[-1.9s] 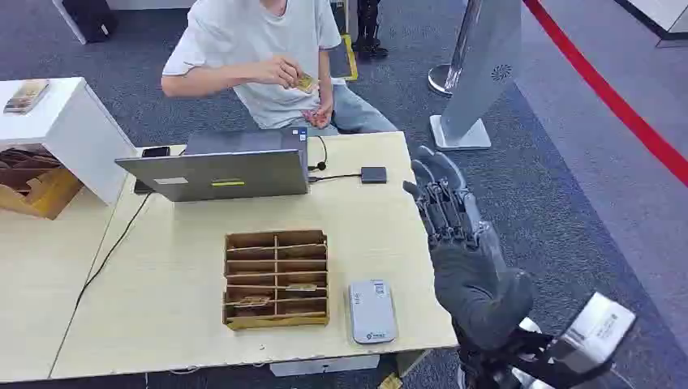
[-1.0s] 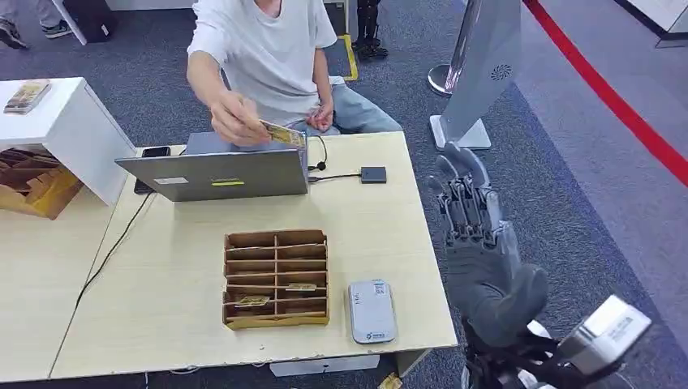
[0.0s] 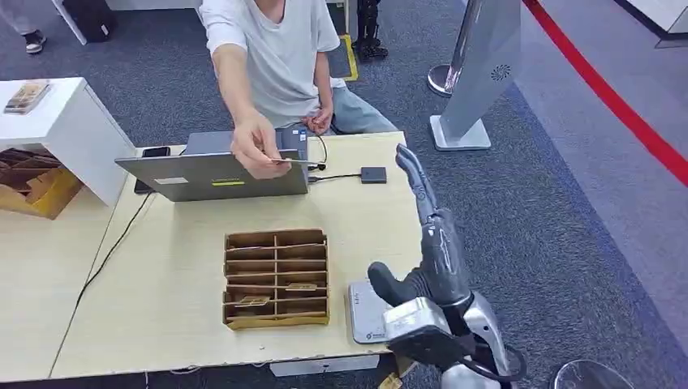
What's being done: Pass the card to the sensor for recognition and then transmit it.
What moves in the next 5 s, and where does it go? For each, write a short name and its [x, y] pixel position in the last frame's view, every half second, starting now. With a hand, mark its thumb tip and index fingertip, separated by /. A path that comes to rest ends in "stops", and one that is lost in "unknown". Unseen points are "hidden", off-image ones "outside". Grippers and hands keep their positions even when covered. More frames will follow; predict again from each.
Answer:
yellow printed card: [296, 161] [302, 184] [339, 199] [346, 201] [346, 200] [344, 188] [344, 204] [344, 229] [344, 254] [348, 269] [353, 282]
grey robot hand: [375, 268]/[400, 147] [332, 231]/[380, 142] [349, 224]/[362, 138] [351, 221]/[355, 142] [348, 220]/[349, 147] [354, 193]/[353, 183] [347, 206]/[347, 193] [348, 230]/[349, 216] [349, 253]/[350, 239] [354, 268]/[354, 253] [360, 280]/[358, 265]
human hand on the left: [277, 159]/[288, 164] [289, 171]/[283, 183] [316, 190]/[329, 187] [322, 193]/[339, 188] [324, 192]/[340, 188] [333, 200]/[346, 182] [262, 105]/[270, 99] [263, 113]/[264, 115] [264, 121]/[258, 131] [264, 122]/[255, 135] [263, 122]/[254, 136]

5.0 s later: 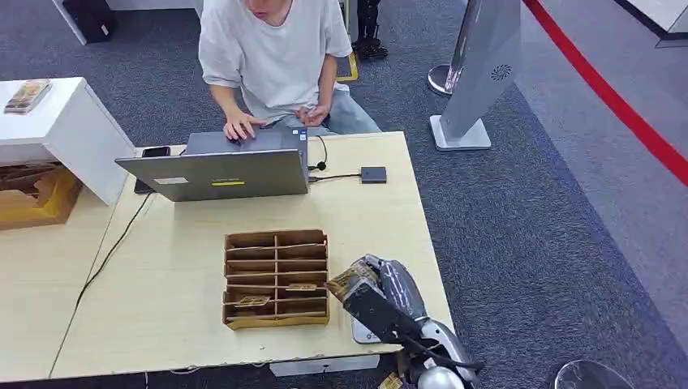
yellow printed card: [353, 282] [356, 287] [359, 292] [362, 296] [366, 298] [370, 297] [372, 296] [371, 294] [373, 291] [373, 273] [365, 246]
grey robot hand: [360, 280]/[358, 265] [363, 285]/[361, 271] [366, 290]/[363, 277] [369, 296]/[367, 283] [372, 298]/[371, 283] [373, 297]/[373, 282] [374, 297]/[374, 281] [373, 296]/[374, 279] [374, 292]/[376, 276] [369, 272]/[380, 259] [365, 249]/[376, 232]
human hand on the left: [263, 122]/[254, 136] [264, 121]/[256, 134] [265, 120]/[258, 132] [263, 102]/[263, 114] [250, 41]/[260, 43] [243, 27]/[249, 20] [286, 77]/[290, 79] [319, 103]/[326, 116] [239, 138]/[235, 144] [268, 131]/[271, 139] [286, 131]/[295, 138]
human hand on the right: [299, 111]/[303, 121] [298, 111]/[303, 121] [298, 111]/[303, 121] [298, 111]/[303, 122] [300, 115]/[306, 126] [298, 117]/[304, 127] [306, 112]/[307, 123] [314, 109]/[313, 121] [385, 127]/[406, 119] [364, 97]/[372, 104] [349, 93]/[357, 101]

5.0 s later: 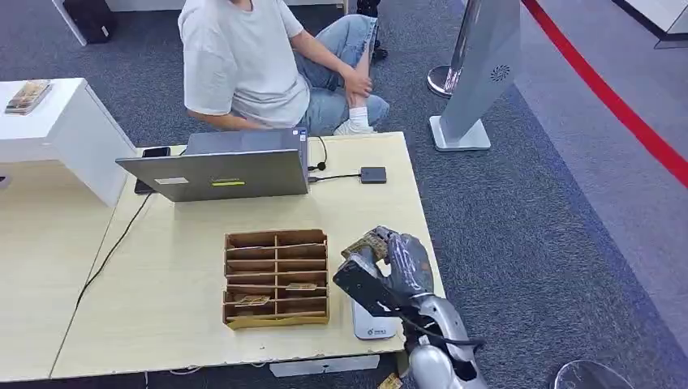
yellow printed card: [365, 246] [354, 226] [345, 192] [334, 173] [318, 168] [269, 59] [299, 57] [272, 95] [274, 108] [276, 120] hidden
grey robot hand: [365, 249]/[376, 232] [356, 227]/[361, 212] [344, 194]/[350, 179] [334, 179]/[341, 161] [316, 190]/[323, 155] [300, 217]/[321, 133] [287, 236]/[315, 145] [289, 249]/[299, 170] [299, 265]/[295, 193] [303, 273]/[294, 203] [305, 273]/[295, 205]
human hand on the left: [286, 131]/[295, 138] [333, 88]/[353, 116] [305, 145]/[324, 182] [310, 170]/[317, 190] [298, 166]/[312, 179] [255, 46]/[260, 74] [301, 50]/[305, 67] [271, 84]/[263, 96] [273, 104]/[268, 115] [278, 118]/[274, 126] [269, 125]/[267, 131]
human hand on the right: [349, 93]/[357, 101] [347, 116]/[357, 126] [354, 124]/[362, 133] [359, 126]/[367, 134] [355, 130]/[365, 138] [343, 132]/[353, 140] [313, 131]/[320, 140] [292, 120]/[298, 130] [279, 111]/[274, 126] [283, 118]/[277, 129] [274, 118]/[270, 128]

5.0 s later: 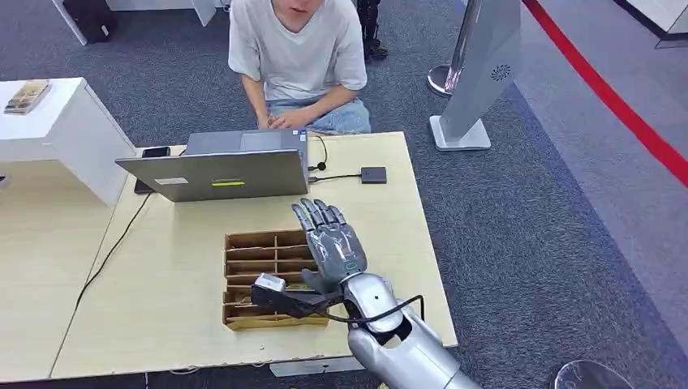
yellow printed card: hidden [269, 117] [268, 119] [267, 119] [266, 119] [266, 118] [267, 118] [272, 112] [299, 96] [322, 106] [329, 126]
yellow printed card: [301, 248] [301, 248] [301, 248] [301, 248] [304, 248] [306, 247] [306, 246] [299, 229] [292, 201] [299, 172] [308, 154]
grey robot hand: [305, 273]/[295, 205] [306, 263]/[299, 226] [307, 269]/[298, 220] [308, 265]/[300, 226] [308, 260]/[302, 231] [308, 254]/[304, 236] [306, 251]/[303, 236] [299, 233]/[298, 219] [295, 205]/[295, 193] [303, 178]/[302, 165] [312, 162]/[310, 147]
human hand on the right: [274, 118]/[270, 128] [272, 117]/[268, 127] [271, 116]/[265, 126] [271, 117]/[265, 127] [270, 117]/[265, 127] [270, 116]/[265, 127] [270, 113]/[263, 124] [275, 104]/[264, 121] [308, 89]/[287, 109] [334, 102]/[309, 110] [341, 121]/[317, 119]

